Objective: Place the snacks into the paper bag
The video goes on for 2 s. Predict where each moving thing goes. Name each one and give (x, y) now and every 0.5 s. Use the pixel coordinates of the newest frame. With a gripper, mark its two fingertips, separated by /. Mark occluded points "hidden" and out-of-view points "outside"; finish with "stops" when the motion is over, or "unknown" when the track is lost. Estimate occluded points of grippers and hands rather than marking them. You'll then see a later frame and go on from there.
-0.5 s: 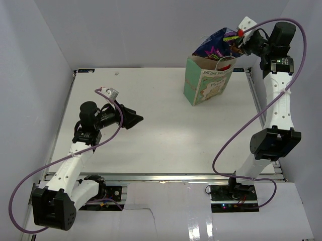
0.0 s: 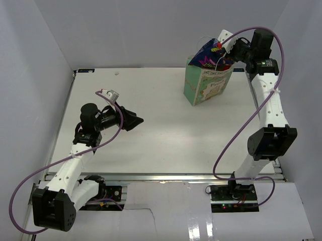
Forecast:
dark purple snack packet: (211, 55) (209, 57) (212, 59) (216, 65) (217, 66)
robot's right gripper: (224, 48)/(226, 44) (222, 50)/(224, 46) (228, 47)/(230, 43) (224, 44)/(236, 30) (206, 57)/(220, 41)

